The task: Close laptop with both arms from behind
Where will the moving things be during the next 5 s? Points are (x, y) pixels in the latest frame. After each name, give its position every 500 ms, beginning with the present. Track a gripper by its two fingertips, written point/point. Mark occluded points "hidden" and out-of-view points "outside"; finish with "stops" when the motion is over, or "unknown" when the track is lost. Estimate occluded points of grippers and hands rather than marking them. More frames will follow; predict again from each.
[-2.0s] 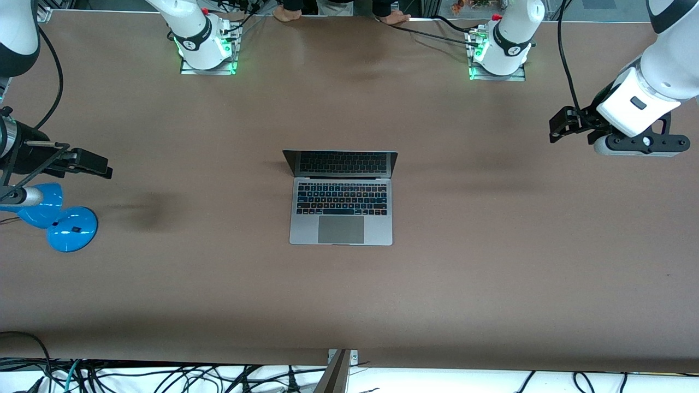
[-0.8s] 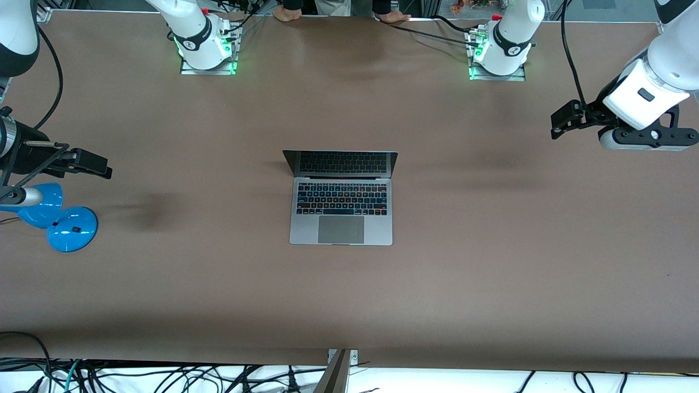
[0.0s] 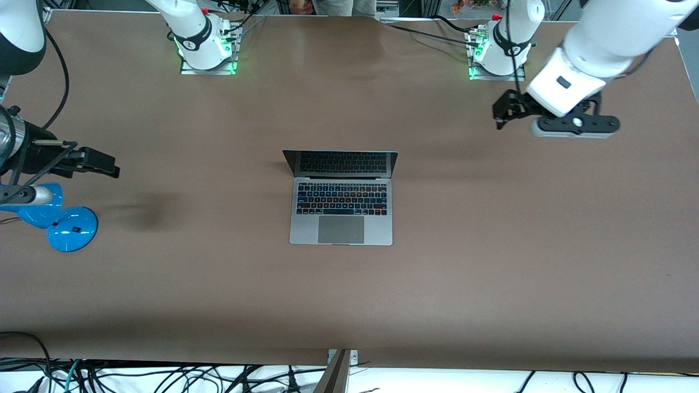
robot's left gripper: (499, 126)/(542, 127) (455, 110)/(497, 108) (443, 102)/(470, 100) (433, 88)/(434, 88) (427, 91)/(428, 91) (409, 117)/(409, 117) (399, 146)/(400, 146) (397, 152)/(397, 152) (397, 150)/(397, 149) (394, 140)/(394, 140) (386, 139)/(386, 139)
robot's right gripper: (73, 173)/(116, 174) (129, 168)/(170, 161) (203, 146)/(244, 140) (265, 131)/(292, 133) (303, 123)/(308, 124) (313, 121)/(313, 121) (316, 134)/(316, 134) (316, 149)/(316, 149) (314, 159)/(315, 159) (310, 148)/(311, 148) (309, 141)/(309, 141)

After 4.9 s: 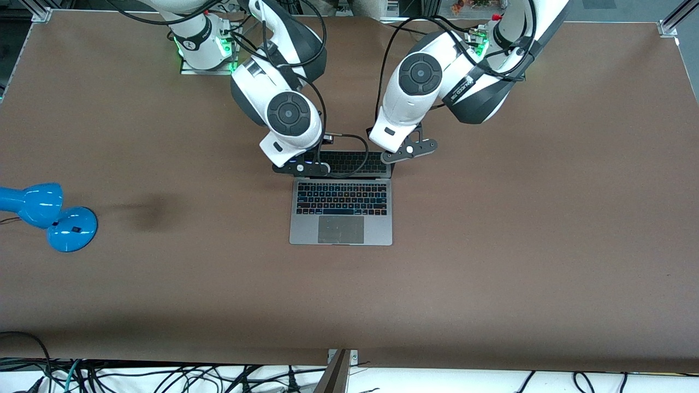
silver laptop: (341, 198) (341, 198) (341, 203) (341, 205) (341, 208) stops
robot's left gripper: (387, 139)/(387, 139) (383, 144)/(384, 144) (386, 156)/(386, 156) (389, 171)/(390, 171) (388, 183)/(388, 183) (388, 200)/(389, 200) (387, 209)/(387, 209) (384, 219)/(385, 219) (378, 222)/(379, 222) stops
robot's right gripper: (309, 142)/(309, 142) (311, 145)/(312, 145) (311, 159)/(311, 159) (310, 175)/(310, 175) (306, 192)/(306, 192) (303, 205)/(304, 205) (305, 216)/(306, 216) (306, 222)/(307, 222) stops

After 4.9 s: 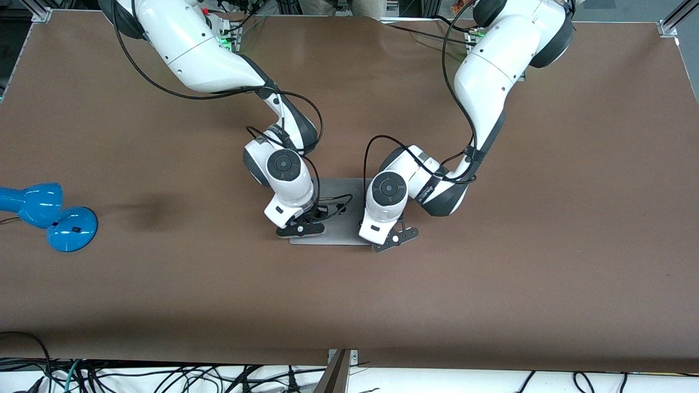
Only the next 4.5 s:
robot's left gripper: (379, 224)/(379, 224) (386, 222)/(387, 222) (391, 207)/(393, 207) (410, 174)/(429, 169) (440, 155)/(477, 146) (501, 143)/(542, 137) (569, 126)/(612, 121) (600, 110)/(644, 106) (591, 110)/(632, 107) (583, 115)/(624, 113)
robot's right gripper: (308, 224)/(309, 224) (298, 219)/(303, 219) (268, 206)/(292, 209) (206, 190)/(244, 199) (140, 175)/(183, 180) (79, 168)/(126, 169) (44, 164)/(91, 163) (42, 152)/(88, 152) (41, 149)/(87, 148) (48, 153)/(93, 153)

